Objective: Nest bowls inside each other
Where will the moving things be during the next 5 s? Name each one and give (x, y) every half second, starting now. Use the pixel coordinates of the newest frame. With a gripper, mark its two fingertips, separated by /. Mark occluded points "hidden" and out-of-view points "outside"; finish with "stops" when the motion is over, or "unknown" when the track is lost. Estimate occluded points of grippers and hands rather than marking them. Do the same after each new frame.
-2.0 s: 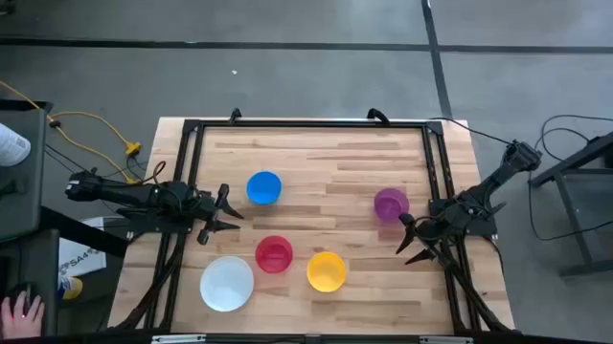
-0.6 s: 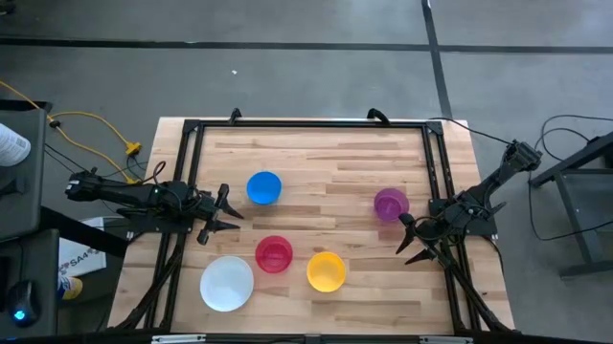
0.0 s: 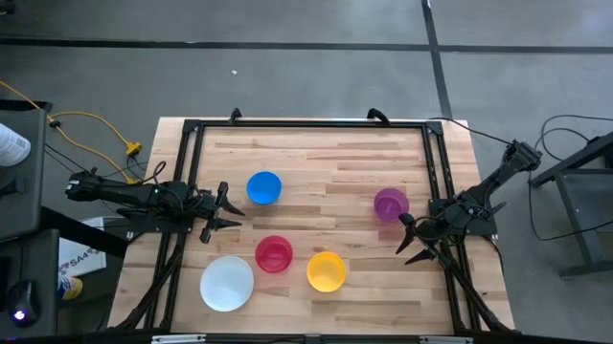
robot's left gripper: (244, 218)/(242, 226) (244, 214)/(240, 222) (244, 201)/(243, 209) (244, 198)/(244, 206) (242, 200)/(243, 208) (254, 202)/(254, 211) (255, 196)/(255, 204) (258, 199)/(257, 207) stops
robot's right gripper: (405, 264)/(397, 254) (402, 261)/(395, 251) (405, 262)/(397, 252) (402, 251)/(395, 242) (394, 240)/(389, 231) stops

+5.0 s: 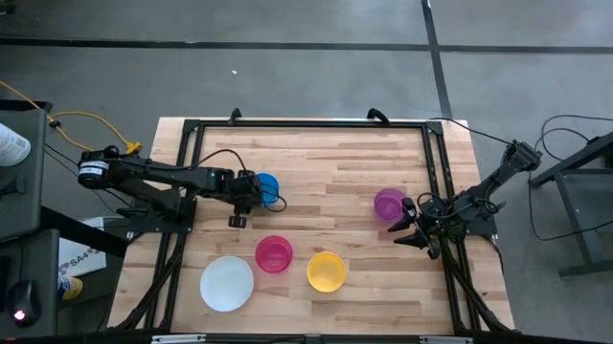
blue bowl: (262, 189) (259, 189) (256, 193) (252, 200) (249, 208) (243, 225) (237, 246) (232, 263) (227, 277) stops
robot's left gripper: (255, 201)/(254, 206) (254, 204)/(254, 204) (254, 204)/(254, 204) (256, 201)/(256, 201) (253, 217)/(253, 217) (252, 245)/(252, 245) (242, 269)/(242, 269) (237, 288)/(237, 288) (236, 295)/(236, 295) (235, 297)/(235, 297) (237, 298)/(238, 301)

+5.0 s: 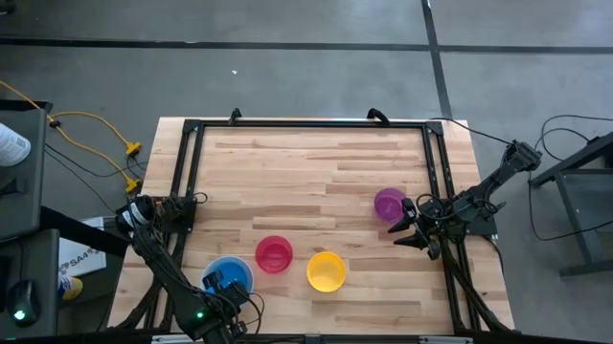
robot's left gripper: (237, 298)/(238, 301) (234, 296)/(235, 299) (250, 271)/(252, 275) (267, 243)/(269, 246) (274, 245)/(276, 248) (273, 240)/(275, 243) (276, 240)/(275, 243) (278, 237)/(278, 241) (286, 240)/(285, 243) (288, 245)/(286, 248) (288, 245)/(286, 248)

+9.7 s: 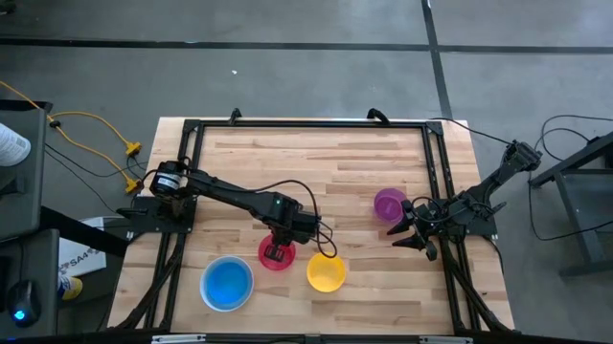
pinkish red bowl: (277, 251) (277, 251) (277, 251) (277, 252) (277, 252) (277, 254) (278, 255) (272, 260) (257, 274) (245, 283) (239, 285)
robot's left gripper: (288, 236)/(287, 239) (289, 233)/(285, 242) (284, 234)/(280, 243) (287, 234)/(284, 243) (286, 236)/(285, 240) (285, 238)/(285, 238) (283, 236)/(283, 236) (281, 243)/(281, 243) (264, 257)/(264, 257) (255, 262)/(255, 262) (249, 264)/(249, 264)

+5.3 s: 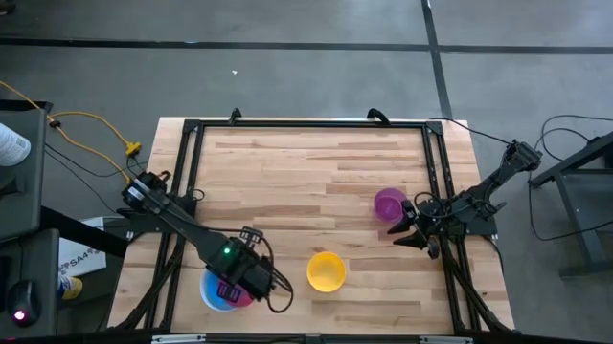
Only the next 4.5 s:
robot's left gripper: (247, 263)/(247, 263) (235, 263)/(235, 263) (237, 264)/(237, 264) (237, 268)/(237, 268) (236, 268)/(236, 269) (238, 267)/(237, 268) (233, 271)/(233, 272) (231, 275)/(230, 276) (232, 277)/(231, 278) (256, 272)/(255, 274)

